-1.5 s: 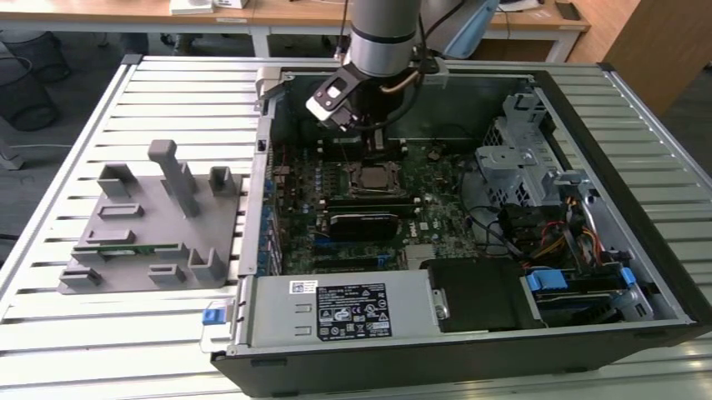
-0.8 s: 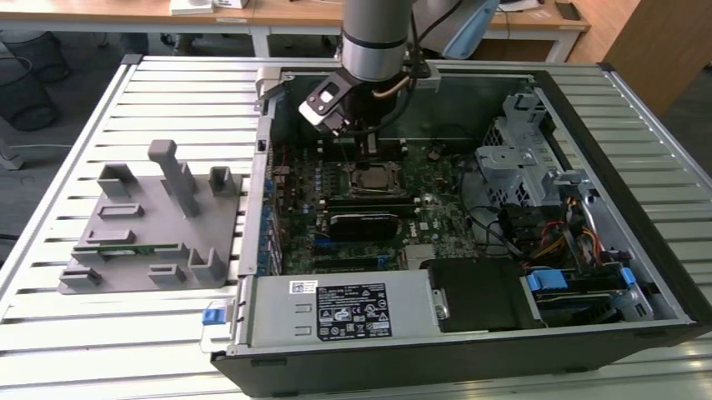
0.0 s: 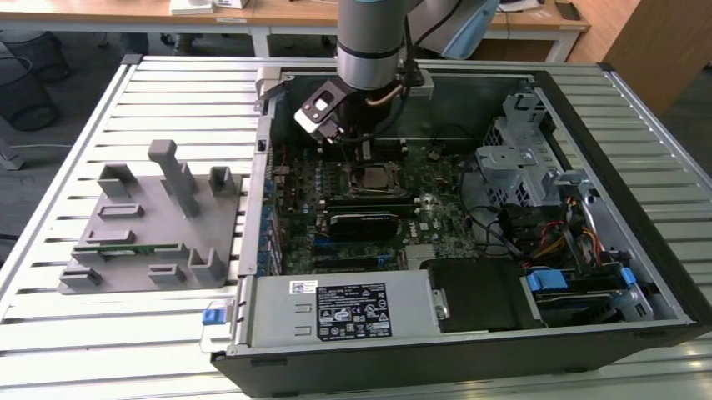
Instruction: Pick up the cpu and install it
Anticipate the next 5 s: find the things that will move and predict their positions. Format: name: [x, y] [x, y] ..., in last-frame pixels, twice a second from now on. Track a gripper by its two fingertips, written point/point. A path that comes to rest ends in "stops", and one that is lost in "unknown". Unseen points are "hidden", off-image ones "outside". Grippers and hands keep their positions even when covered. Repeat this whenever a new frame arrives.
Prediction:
gripper: [357, 176]/[357, 176] [357, 178]/[357, 178] [357, 179]/[357, 179] [357, 179]/[357, 179] [360, 179]/[360, 178] [360, 177]/[360, 176] [361, 173]/[360, 173] [364, 173]/[364, 173] [369, 173]/[369, 173] [373, 173]/[372, 173] [375, 173]/[375, 172]

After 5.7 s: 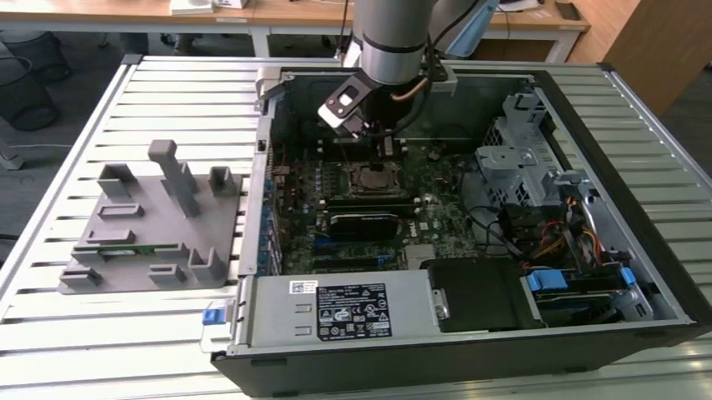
gripper: [375, 173]/[375, 172] [376, 170]/[376, 170] [376, 167]/[376, 167] [377, 160]/[377, 160] [378, 154]/[378, 154] stops

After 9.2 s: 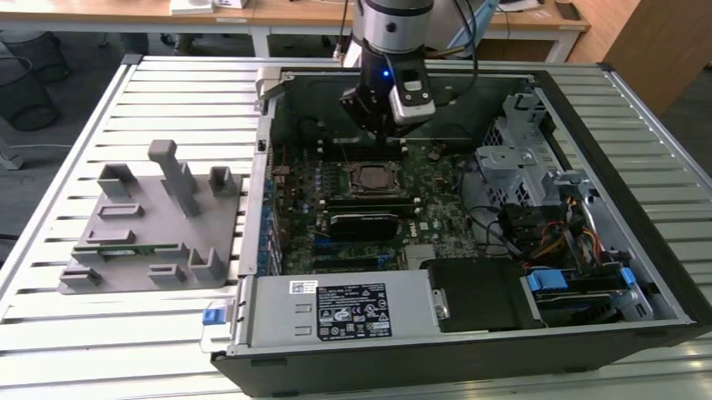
gripper: [380, 154]/[379, 154] [380, 155]/[379, 155] [380, 155]/[379, 155] [379, 155]/[379, 155] [374, 153]/[374, 153] [363, 154]/[362, 154] [355, 154]/[355, 154] [348, 154]/[347, 154] [340, 154]/[340, 154] [335, 154]/[335, 154] [332, 152]/[332, 152]

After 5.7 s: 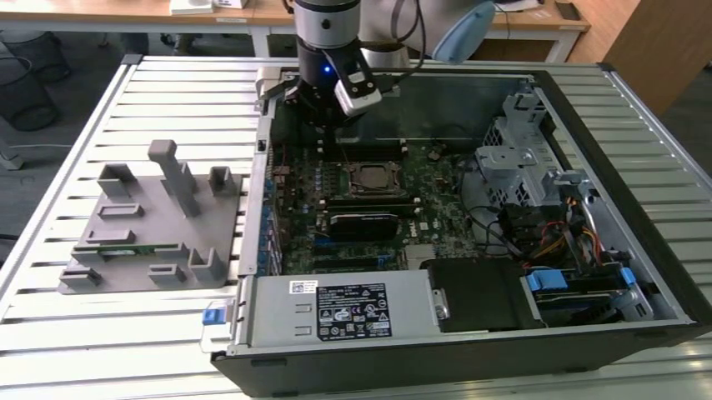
thin metal CPU socket lever: [343, 150] [343, 150] [346, 149] [353, 148] [357, 150] [360, 152] [364, 154] stops
gripper: [330, 147]/[330, 147] [330, 144]/[330, 144] [335, 144]/[335, 144] [347, 144]/[346, 144] [357, 144]/[357, 144] [357, 145]/[357, 145] [357, 146]/[357, 146] [360, 147]/[360, 147] [364, 148]/[364, 148] stops

